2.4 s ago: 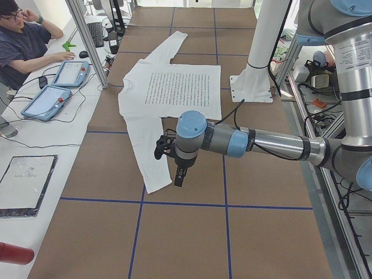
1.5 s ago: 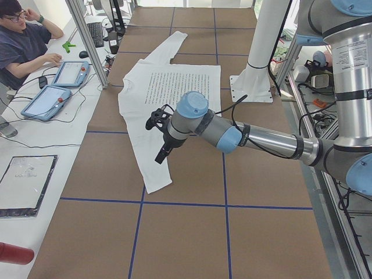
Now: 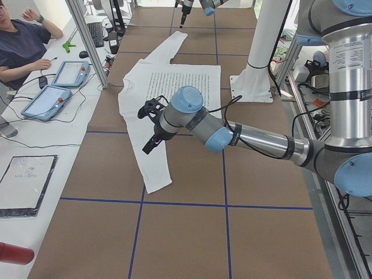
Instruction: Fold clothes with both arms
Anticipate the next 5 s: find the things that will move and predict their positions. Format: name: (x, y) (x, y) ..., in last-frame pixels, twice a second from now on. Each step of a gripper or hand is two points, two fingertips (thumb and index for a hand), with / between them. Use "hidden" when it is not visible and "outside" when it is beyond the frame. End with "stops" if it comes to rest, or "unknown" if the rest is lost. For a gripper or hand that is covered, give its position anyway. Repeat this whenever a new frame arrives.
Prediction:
hand on the left: (24, 19)/(21, 15) (23, 16)/(19, 12) (21, 14)/(16, 9) (19, 16)/(14, 11) (17, 17)/(13, 12) stops
robot's right gripper: (181, 30)/(182, 26) (184, 35)/(184, 31) (185, 37)/(185, 34) (185, 38)/(185, 36) (183, 36)/(183, 36) (170, 31)/(170, 31) (157, 34)/(157, 34) (152, 48)/(152, 48) (149, 69)/(150, 69) (153, 80)/(154, 77) (152, 80)/(157, 73)

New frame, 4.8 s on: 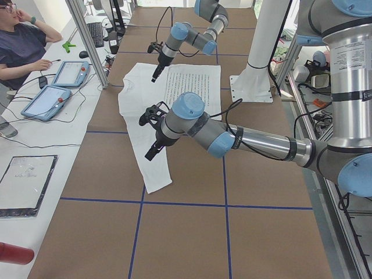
white long-sleeved shirt with printed text: (161, 106) (161, 106) (161, 106) (161, 106) (161, 106) (161, 106) (161, 106) (161, 106) (161, 105) (162, 102) (164, 99)
robot's left gripper: (149, 157)/(162, 142) (145, 149)/(159, 136) (148, 151)/(162, 137) (153, 164)/(163, 150) (160, 180)/(167, 166) (164, 183)/(169, 173) (166, 183)/(170, 175) (168, 180)/(169, 179) (165, 164)/(165, 164) (151, 131)/(151, 130) (140, 89)/(141, 89)
robot's right gripper: (152, 81)/(156, 76) (150, 73)/(156, 66) (151, 46)/(154, 39) (160, 23)/(159, 17) (167, 13)/(166, 8) stops

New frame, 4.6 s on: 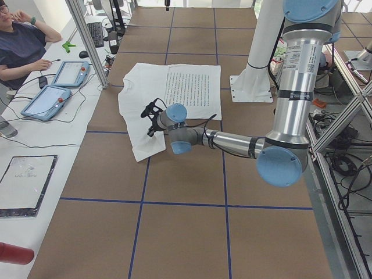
white long-sleeved shirt with printed text: (162, 102) (164, 98) (167, 95) (169, 91) stops
hand on the left: (15, 19)/(11, 15) (17, 21)/(13, 17) (20, 23)/(15, 20) (23, 25)/(17, 23) (23, 28)/(18, 25) (23, 30)/(18, 28) stops
hand on the right: (49, 61)/(52, 63) (49, 61)/(52, 63) (49, 61)/(52, 63) (49, 61)/(52, 63) (51, 60)/(54, 63) (52, 60)/(55, 62) (48, 56)/(51, 59) (39, 64)/(40, 69) (28, 77)/(27, 82) (18, 89)/(15, 95) (18, 89)/(15, 95)
robot's left gripper: (146, 120)/(146, 120) (142, 82)/(142, 82) (153, 66)/(153, 66) (168, 61)/(168, 61) (173, 60)/(174, 60) (173, 65)/(176, 58) (169, 73)/(175, 63) (161, 84)/(171, 76) (159, 93)/(170, 84) stops
robot's right gripper: (168, 12)/(166, 7) (168, 12)/(167, 7) (168, 12)/(167, 7) (168, 12)/(167, 7) (168, 12)/(167, 7) (167, 13)/(167, 8) (164, 26)/(165, 21) (167, 47)/(169, 40) (166, 65)/(170, 57) (163, 76)/(167, 70) (165, 82)/(168, 77)

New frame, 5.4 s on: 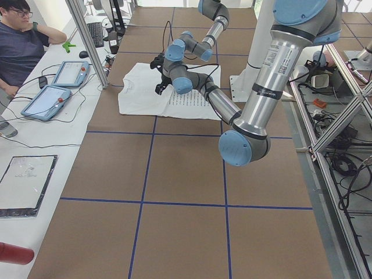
robot's left gripper: (160, 94)/(171, 85) (160, 94)/(171, 85) (160, 94)/(171, 85) (160, 94)/(171, 85) (161, 93)/(171, 84) (161, 93)/(172, 84) (161, 92)/(172, 83) (161, 93)/(172, 84) (161, 96)/(171, 87) (172, 100)/(180, 90) (196, 107)/(201, 96)
robot's right gripper: (166, 82)/(168, 78) (164, 82)/(166, 78) (164, 83)/(166, 79) (165, 84)/(167, 81) (166, 81)/(166, 81) (165, 73)/(165, 73) (170, 62)/(170, 62) (169, 61)/(169, 59) (172, 60)/(174, 53) (192, 56)/(194, 49) (207, 57)/(209, 51)

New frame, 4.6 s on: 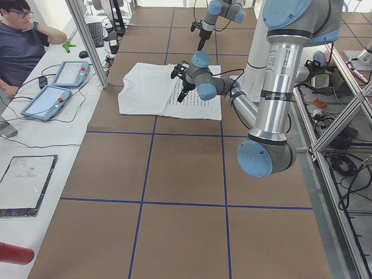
robot's left gripper: (178, 101)/(186, 91) (201, 110)/(204, 99) (212, 118)/(214, 108) (216, 120)/(217, 114) (217, 120)/(217, 115) (216, 117)/(216, 117) (216, 108)/(216, 108) (217, 101)/(217, 101) stops
robot's right gripper: (197, 56)/(199, 50) (208, 57)/(210, 51) (209, 58)/(211, 52) (209, 58)/(211, 52) (209, 58)/(211, 52) (209, 58)/(211, 52) (208, 60)/(210, 54) (209, 64)/(210, 61) (215, 67)/(215, 64) (217, 68)/(218, 65) (218, 68)/(218, 67)

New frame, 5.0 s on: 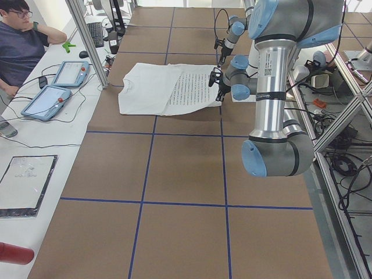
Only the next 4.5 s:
white long-sleeved shirt with printed text: (169, 89) (169, 89) (177, 85) (176, 85) (173, 86) (170, 87) stops
robot's left gripper: (216, 100)/(216, 100) (217, 100)/(217, 100) (224, 89)/(224, 89) (226, 80)/(226, 80) (185, 80)/(185, 80) (157, 86)/(157, 86) (145, 98)/(145, 98) (143, 102)/(143, 102) (156, 104)/(162, 95) (177, 114)/(182, 103)
robot's right gripper: (218, 68)/(218, 67) (218, 65)/(218, 65) (224, 43)/(224, 43) (219, 33)/(219, 33) (196, 31)/(196, 31) (175, 40)/(175, 40) (164, 50)/(164, 50) (159, 54)/(160, 52) (159, 49)/(161, 42) (160, 48)/(162, 40)

